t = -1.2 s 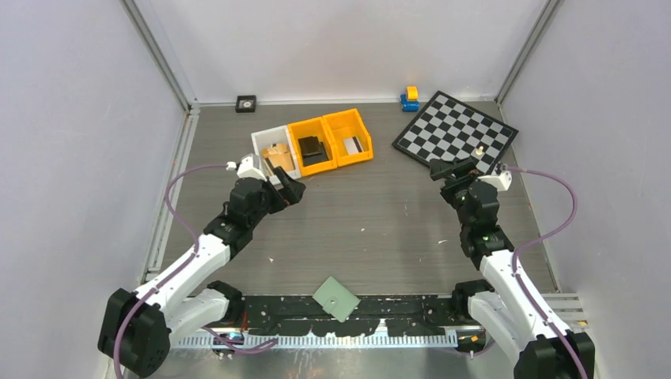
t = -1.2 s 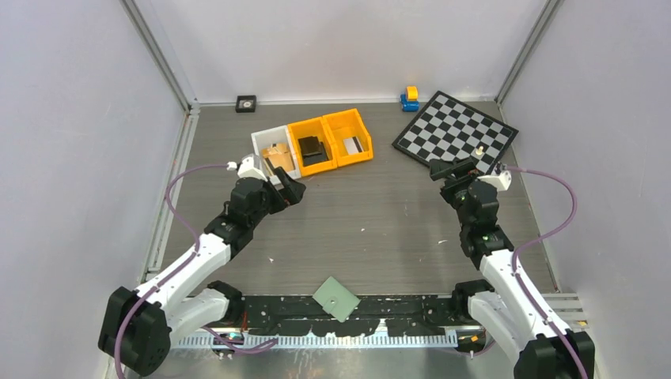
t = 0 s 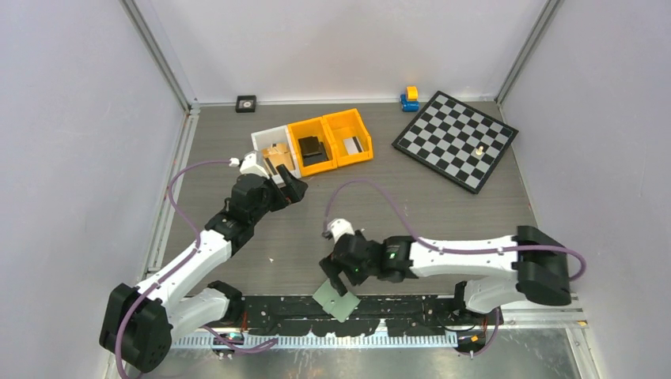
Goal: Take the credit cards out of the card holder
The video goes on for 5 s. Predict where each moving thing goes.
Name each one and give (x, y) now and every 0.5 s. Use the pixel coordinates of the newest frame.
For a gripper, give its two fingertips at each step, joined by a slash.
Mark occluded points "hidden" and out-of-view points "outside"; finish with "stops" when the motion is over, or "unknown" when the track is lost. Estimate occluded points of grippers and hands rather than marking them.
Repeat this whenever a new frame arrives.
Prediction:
green card holder: (335, 298) (345, 272) (355, 246) (365, 220) (358, 207) (351, 195) (349, 186) (345, 185) (339, 181) (333, 174) (340, 169)
robot's left gripper: (281, 192)/(305, 184) (280, 192)/(304, 183) (279, 192)/(303, 182) (277, 191)/(300, 181) (285, 196)/(307, 185) (303, 193)/(322, 188) (323, 197)/(342, 197) (335, 198)/(346, 199) (338, 200)/(339, 200) (331, 189)/(332, 188) (337, 185)/(338, 184)
robot's right gripper: (334, 283)/(357, 263) (324, 308)/(345, 284) (333, 284)/(352, 269) (354, 211)/(375, 208) (342, 198)/(360, 199) (344, 188)/(360, 193) (343, 180)/(357, 183) (337, 180)/(352, 184) (338, 181)/(357, 187) (350, 170)/(363, 177) (348, 168)/(352, 171)

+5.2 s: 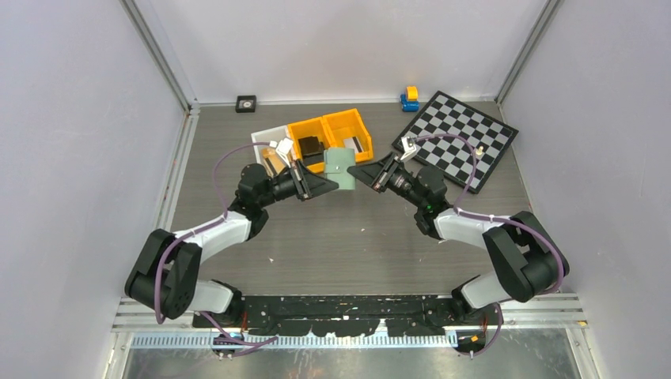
green card holder: (340, 169) (337, 179) (335, 190) (333, 197) (336, 195) (342, 187) (344, 186) (337, 190) (333, 191) (334, 195) (334, 199)
robot's left gripper: (336, 184)/(337, 184) (310, 186)/(319, 184) (315, 193)/(330, 193) (316, 198)/(332, 197) (320, 196)/(330, 195) (310, 198)/(313, 197) (315, 196)/(328, 193) (320, 198)/(323, 197) stops
robot's right gripper: (348, 169)/(349, 170) (348, 181)/(349, 181) (341, 193)/(343, 193) (339, 195)/(341, 195) (339, 196)/(341, 195) (351, 186)/(352, 186) (352, 186)/(353, 186) (344, 189)/(345, 189) (340, 190)/(341, 190) (343, 192)/(344, 193) (345, 190)/(364, 197)

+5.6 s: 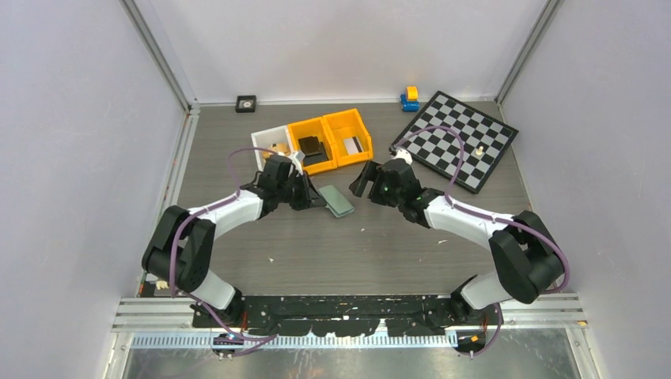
green card holder: (335, 201) (340, 200) (341, 199) (341, 199) (340, 198) (339, 198) (338, 197) (342, 196) (350, 194) (357, 181) (354, 178)
robot's left gripper: (324, 203)/(325, 203) (329, 197)/(329, 196) (321, 198)/(322, 198) (317, 201)/(317, 201) (317, 201)/(318, 201) (318, 201)/(318, 201) (323, 200)/(323, 200) (319, 203)/(324, 202) (318, 206)/(328, 203) (324, 198)/(339, 193) (331, 193)/(343, 188)
robot's right gripper: (351, 188)/(374, 194) (342, 202)/(362, 207) (343, 199)/(356, 201) (338, 201)/(359, 204) (339, 205)/(357, 206) (341, 203)/(362, 204) (348, 201)/(366, 199) (353, 197)/(357, 197) (362, 195)/(362, 195) (373, 182)/(374, 182) (365, 185)/(365, 185)

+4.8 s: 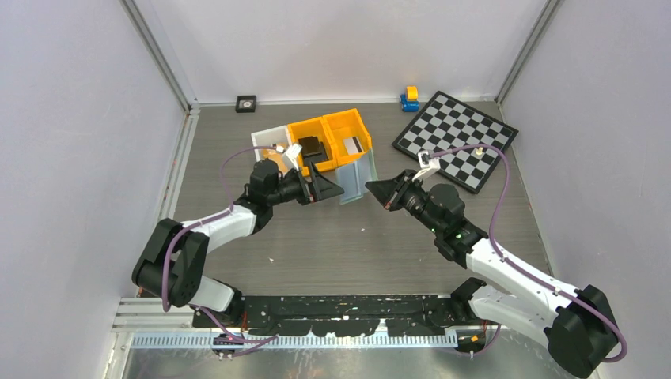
green card holder: (355, 178) (353, 179) (350, 179) (343, 192) (345, 205) (341, 206) (340, 206) (337, 208) stops
robot's left gripper: (330, 193)/(343, 189) (335, 189)/(339, 188) (327, 185)/(328, 185) (327, 187)/(327, 187) (333, 196)/(334, 196) (328, 200)/(329, 199) (316, 205)/(328, 201) (311, 204)/(330, 198) (312, 210)/(325, 205) stops
robot's right gripper: (368, 184)/(368, 184) (363, 184)/(363, 184) (366, 185)/(367, 185) (368, 188)/(370, 188) (353, 189)/(371, 192) (344, 200)/(350, 201) (333, 208)/(337, 208) (326, 211)/(331, 211) (328, 211)/(332, 211) (349, 196)/(360, 198) (345, 198)/(362, 204)

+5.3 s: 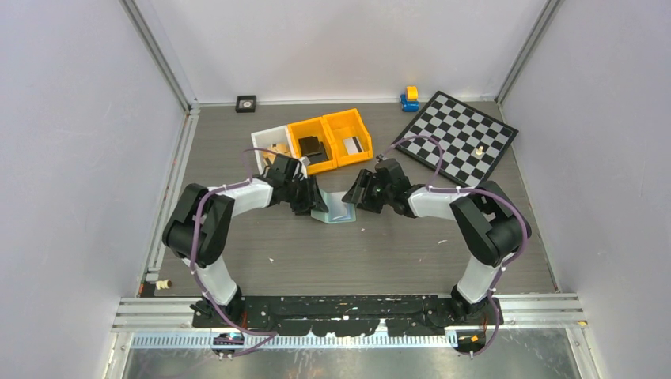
green card holder: (334, 207) (335, 206) (336, 206) (335, 198) (332, 184) (332, 179) (332, 177) (332, 180) (332, 185) (331, 194) (328, 203)
robot's left gripper: (319, 213)/(328, 210) (322, 212)/(328, 210) (326, 210)/(327, 210) (329, 204)/(330, 203) (328, 187)/(329, 187) (330, 183)/(330, 183) (330, 180)/(330, 180) (329, 180)/(330, 180) (329, 191)/(330, 190) (326, 196)/(334, 193) (324, 199)/(340, 193)
robot's right gripper: (343, 200)/(357, 206) (343, 202)/(354, 207) (341, 201)/(354, 207) (348, 196)/(364, 205) (358, 178)/(371, 185) (362, 179)/(372, 186) (351, 176)/(357, 183) (349, 177)/(350, 182) (346, 186)/(348, 187) (346, 198)/(349, 198) (343, 203)/(346, 203)

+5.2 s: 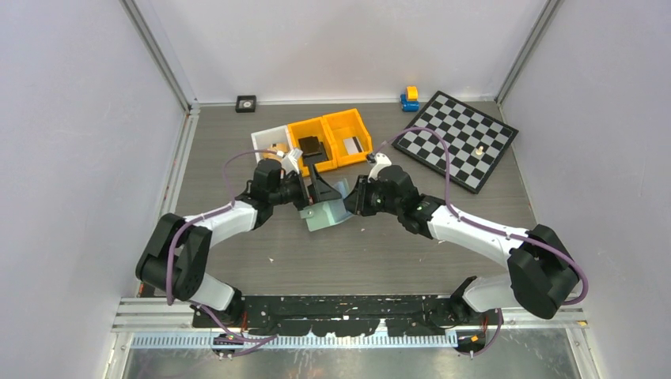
green card holder: (327, 207) (329, 206) (330, 205) (347, 193) (350, 188) (344, 187) (337, 191) (337, 192) (338, 193) (340, 191) (343, 188)
robot's right gripper: (342, 204)/(345, 204) (343, 203)/(347, 203) (345, 202)/(349, 202) (364, 189)/(367, 190) (363, 190)/(366, 191) (357, 189)/(360, 190) (349, 193)/(352, 193) (349, 193)/(352, 194) (352, 193)/(354, 194) stops

